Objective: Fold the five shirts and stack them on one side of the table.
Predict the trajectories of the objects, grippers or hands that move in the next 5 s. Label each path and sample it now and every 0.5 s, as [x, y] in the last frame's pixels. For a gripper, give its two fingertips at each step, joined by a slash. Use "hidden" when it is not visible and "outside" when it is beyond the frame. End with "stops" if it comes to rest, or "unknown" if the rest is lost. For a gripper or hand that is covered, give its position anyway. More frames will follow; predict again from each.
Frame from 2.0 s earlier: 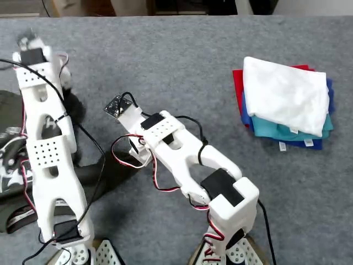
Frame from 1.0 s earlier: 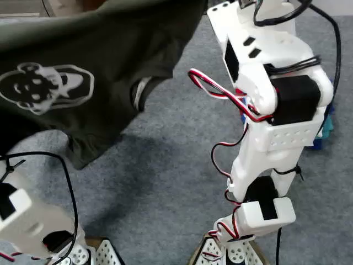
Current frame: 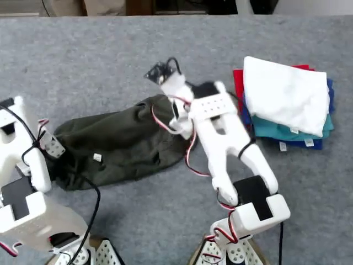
left gripper: [69, 163]/[62, 166] [78, 146]/[66, 158] [84, 133]/[68, 152] [78, 136]/[64, 152] [72, 139]/[60, 152] [68, 143]/[60, 151] [68, 142]/[61, 150] [68, 142]/[62, 150] [66, 146]/[62, 151] stops
right gripper: [172, 132]/[176, 129] [174, 137]/[178, 134] [175, 141]/[180, 138] stops

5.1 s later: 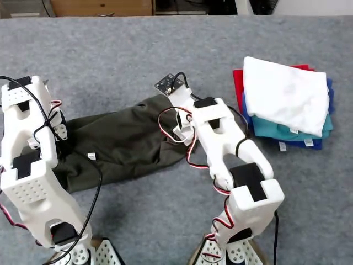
dark olive green T-shirt: [109, 146] [120, 115] [156, 128] [179, 152] [135, 105] [119, 93] [128, 111] [132, 121] [133, 123] [133, 125] [134, 127]
left gripper: [68, 147]/[64, 151] outside outside outside [3, 79]/[1, 83] [16, 57]/[12, 61] [39, 97]/[35, 101] [59, 137]/[55, 141] [65, 157]/[61, 160] [64, 162]/[59, 166] [69, 167]/[60, 172]
right gripper: [175, 141]/[180, 138] [224, 63]/[231, 61] [288, 49]/[296, 47] [339, 97]/[347, 97] outside [186, 18]/[190, 14] [182, 48]/[187, 44] [185, 83]/[189, 78] [193, 116]/[197, 112] [202, 146]/[206, 142] [208, 167]/[215, 160]

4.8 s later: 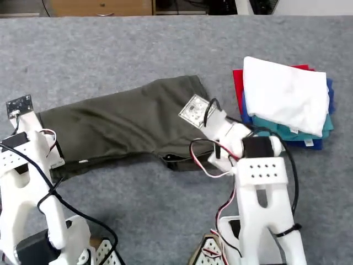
dark olive green T-shirt: [133, 126] [136, 128] [136, 128] [136, 128] [135, 118] [135, 118] [135, 118] [134, 118] [133, 117] [131, 116] [127, 115]
left gripper: [63, 166]/[58, 169] [79, 168]/[62, 178] [53, 130]/[39, 141] [66, 126]/[55, 137] [58, 126]/[53, 131] [62, 133]/[57, 138] [65, 138]/[60, 144] stops
right gripper: [208, 165]/[212, 160] [207, 170]/[220, 160] [192, 131]/[207, 119] [167, 102]/[183, 93] [178, 89]/[192, 80] [186, 101]/[196, 88] [190, 121]/[196, 104] [178, 165]/[182, 147] [179, 159]/[182, 148] [178, 150]/[180, 144] [172, 126]/[175, 121]

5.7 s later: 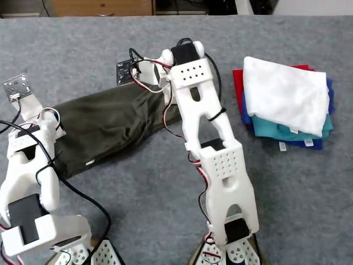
dark olive green T-shirt: [121, 115] [121, 115] [121, 115] [121, 115] [121, 115] [104, 118] [126, 112] [137, 108] [143, 106] stops
left gripper: [63, 137]/[57, 142] [62, 141]/[53, 148] [61, 145]/[49, 154] [60, 148]/[47, 158] [61, 148]/[55, 154] [28, 128]/[22, 133] [103, 96]/[97, 101] [151, 93]/[143, 96] [184, 97]/[174, 99] [105, 72]/[91, 76] [115, 104]/[103, 112]
right gripper: [164, 93]/[167, 87] [164, 96]/[170, 89] [164, 99]/[173, 90] [167, 108]/[178, 97] [179, 140]/[191, 129] [186, 151]/[197, 141] [193, 151]/[204, 142] [198, 149]/[209, 142] [202, 147]/[213, 141] [179, 120]/[193, 112] [154, 97]/[168, 88]

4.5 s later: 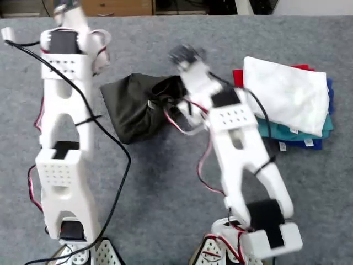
dark olive green T-shirt: [143, 106] [143, 106] [143, 106] [143, 106] [146, 106] [158, 104] [163, 104] [164, 104] [162, 103] [158, 102] [154, 102]
left gripper: [105, 72]/[91, 76] [115, 104]/[103, 112] [114, 107]/[104, 113] [112, 109]/[106, 114] [111, 110]/[106, 114] [111, 110]/[106, 114] [111, 110]/[106, 114] [100, 100]/[93, 105] [86, 98]/[79, 103] [75, 104]/[69, 109] [64, 111]/[58, 115]
right gripper: [179, 120]/[193, 112] [154, 97]/[168, 88] [151, 93]/[162, 86] [148, 89]/[156, 84] [154, 92]/[159, 88] [182, 92]/[187, 88] [196, 104]/[202, 97] [203, 114]/[210, 106] [200, 117]/[207, 111] [191, 121]/[198, 116] [181, 125]/[189, 120]

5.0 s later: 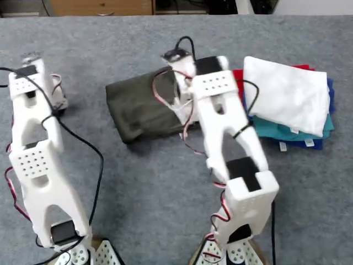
dark olive green T-shirt: [154, 102] [152, 99] [152, 97] [188, 77] [250, 68] [292, 85] [293, 89] [294, 91] [298, 88] [292, 85] [281, 87]
folded white shirt: [286, 95] [286, 95] [286, 95] [286, 95] [286, 97] [287, 101] [286, 101] [284, 102] [281, 103] stops
right gripper: [181, 125]/[189, 120] [160, 117]/[169, 114] [158, 104]/[165, 103] [186, 80]/[192, 78] [250, 73]/[255, 73] [304, 94]/[311, 95] [298, 92]/[310, 94] [275, 96]/[286, 98] [301, 87]/[308, 89] [291, 77]/[296, 78] [269, 80]/[276, 81]

